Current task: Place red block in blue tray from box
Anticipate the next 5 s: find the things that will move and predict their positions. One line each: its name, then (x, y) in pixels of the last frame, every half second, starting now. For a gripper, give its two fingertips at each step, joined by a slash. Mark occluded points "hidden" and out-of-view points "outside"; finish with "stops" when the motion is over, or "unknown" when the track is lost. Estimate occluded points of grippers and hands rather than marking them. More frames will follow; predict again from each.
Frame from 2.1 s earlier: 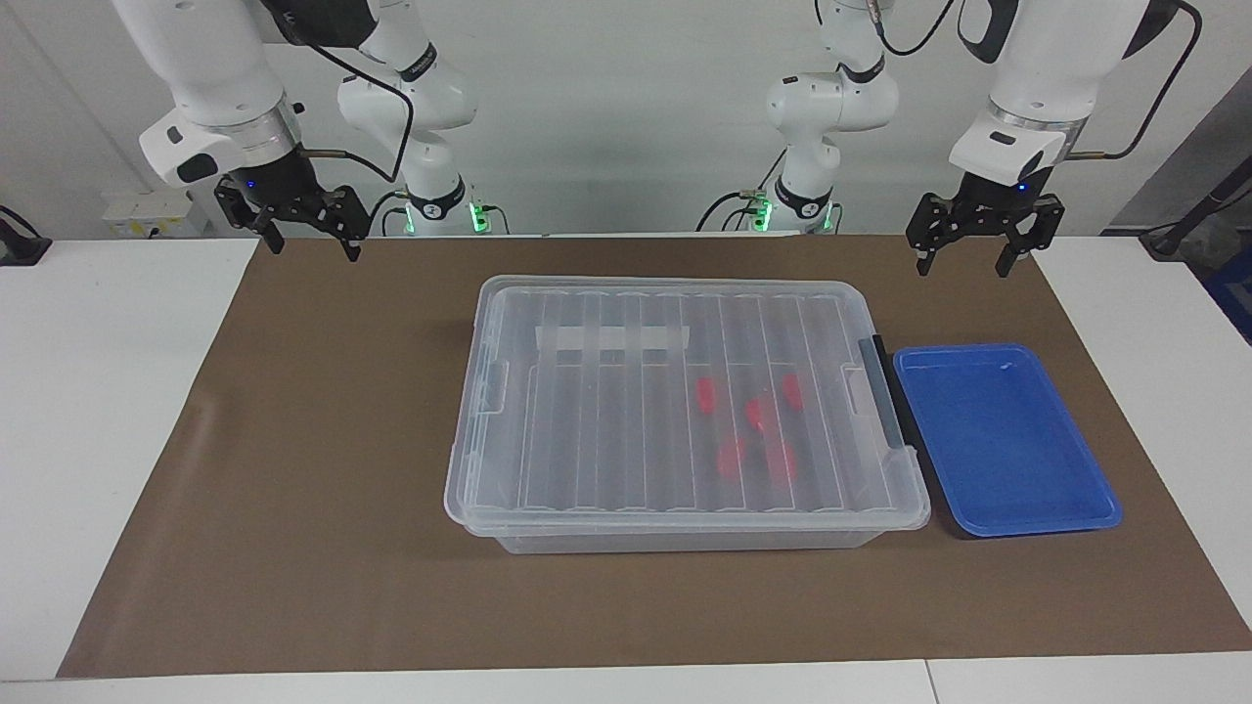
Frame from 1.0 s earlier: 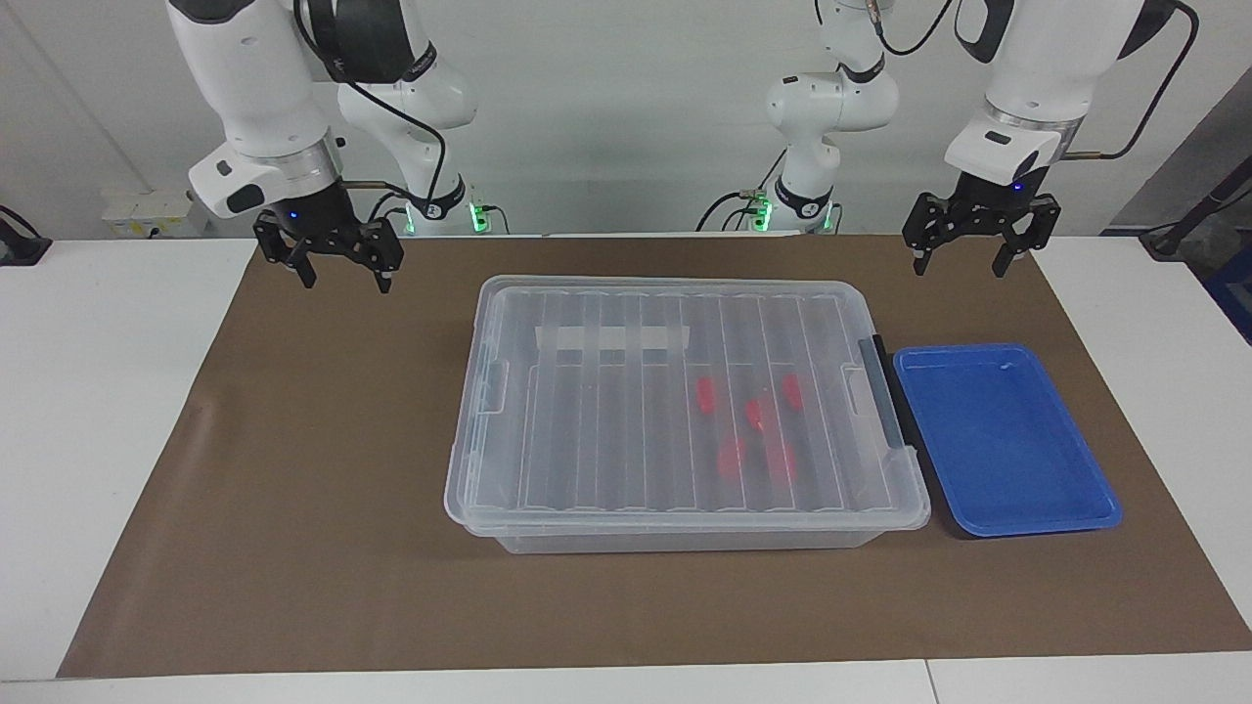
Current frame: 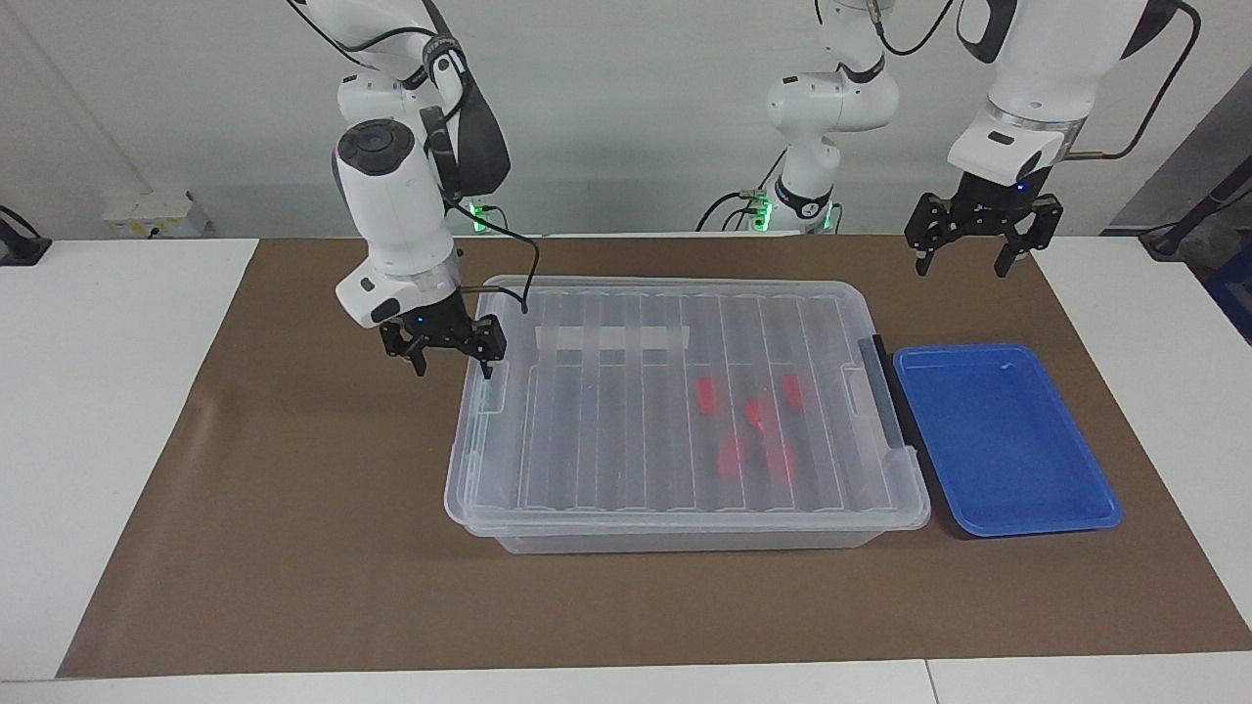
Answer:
clear plastic box lid: (681, 401) (681, 401) (662, 399) (622, 399) (571, 399) (517, 399) (499, 399) stops
robot's left gripper: (926, 270)/(999, 271) (917, 295)/(988, 296) (915, 295)/(983, 294) (876, 311)/(939, 304) (798, 351)/(857, 341) (798, 390)/(855, 379) (775, 411)/(830, 401) (759, 423)/(809, 411) (750, 426)/(794, 407) (735, 420)/(778, 402) (734, 419)/(771, 404)
robot's right gripper: (424, 372)/(485, 375) (428, 379)/(489, 380) (408, 384)/(469, 378) (367, 394)/(430, 380) (315, 402)/(378, 380) (264, 401)/(328, 375) (249, 401)/(313, 373) (256, 384)/(322, 361) (299, 327)/(366, 322) (295, 297)/(363, 303) (272, 259)/(343, 267)

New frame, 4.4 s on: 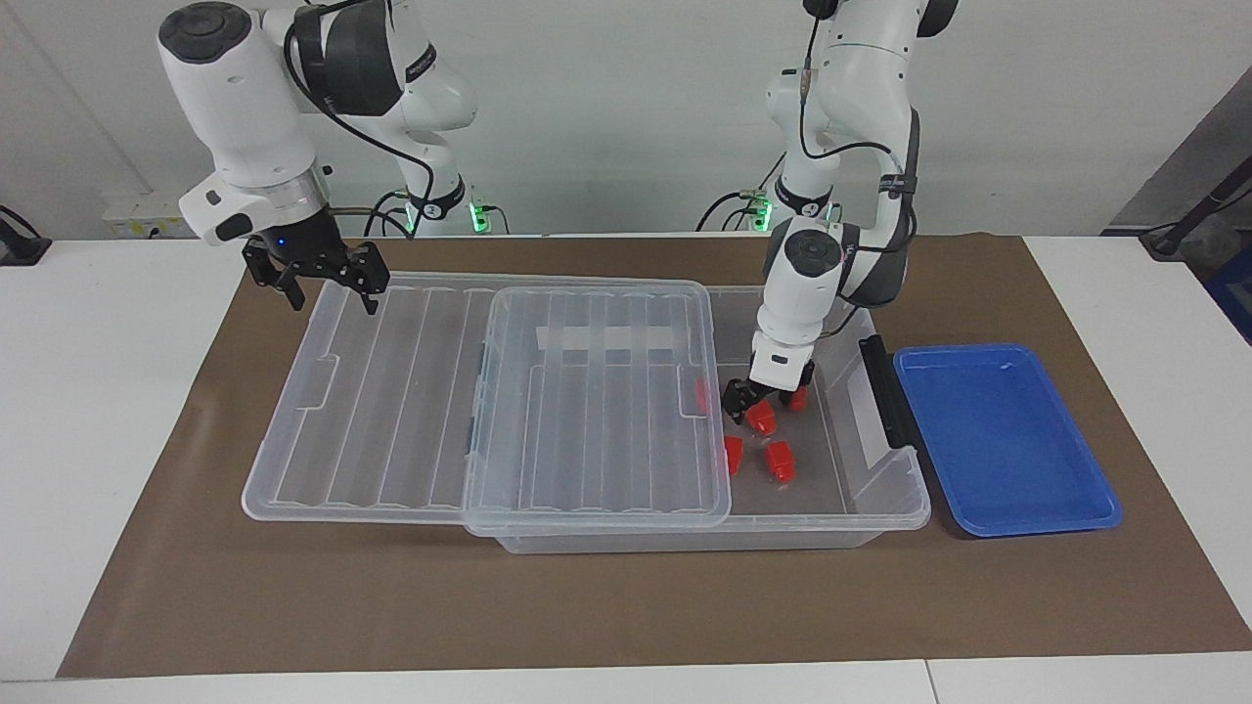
red block: (759, 417) (759, 417) (759, 417) (759, 417) (760, 417) (773, 407) (798, 387) (871, 368) (971, 368) (1015, 392) (1023, 409)
robot's left gripper: (739, 422)/(782, 404) (732, 419)/(773, 402) (737, 420)/(768, 407) (742, 420)/(772, 412) (746, 421)/(769, 415) (750, 420)/(767, 415) (779, 393)/(798, 387) (860, 358)/(882, 354) (960, 354)/(983, 353) (999, 392)/(1021, 391) (1016, 406)/(1037, 404)
robot's right gripper: (302, 304)/(369, 309) (274, 264)/(345, 272) (275, 257)/(346, 265) (280, 254)/(351, 262) (277, 254)/(347, 262) (277, 255)/(348, 263) (274, 257)/(344, 265) (262, 299)/(294, 304) (246, 354)/(246, 354) (258, 392)/(259, 392) (278, 396)/(278, 396)

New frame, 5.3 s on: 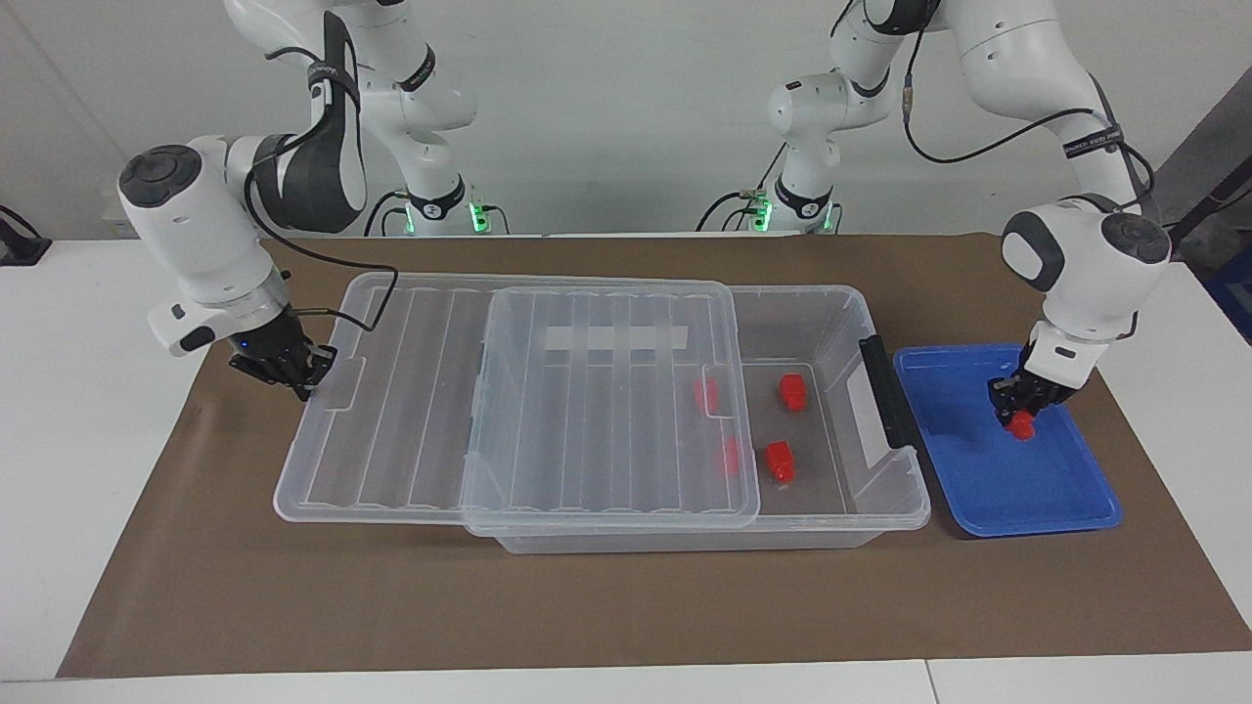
clear plastic box lid: (524, 399) (581, 401) (629, 401) (669, 401) (687, 402) stops
red block: (1019, 422) (986, 432) stops
robot's left gripper: (1007, 421)/(1027, 418) (975, 433)/(993, 429) (968, 433)/(1003, 426) (970, 409)/(1024, 400) (927, 323)/(991, 321) (866, 279)/(934, 285) (873, 284)/(941, 289) (873, 285)/(942, 290) (870, 280)/(939, 285) (889, 276)/(955, 279) (890, 278)/(955, 279)
robot's right gripper: (308, 396)/(308, 396) (362, 395)/(362, 395) (410, 388)/(411, 388) (456, 379)/(456, 379) (467, 376)/(468, 376) (467, 376)/(467, 375) (400, 363)/(440, 360) (313, 311)/(379, 316) (289, 251)/(358, 258) stops

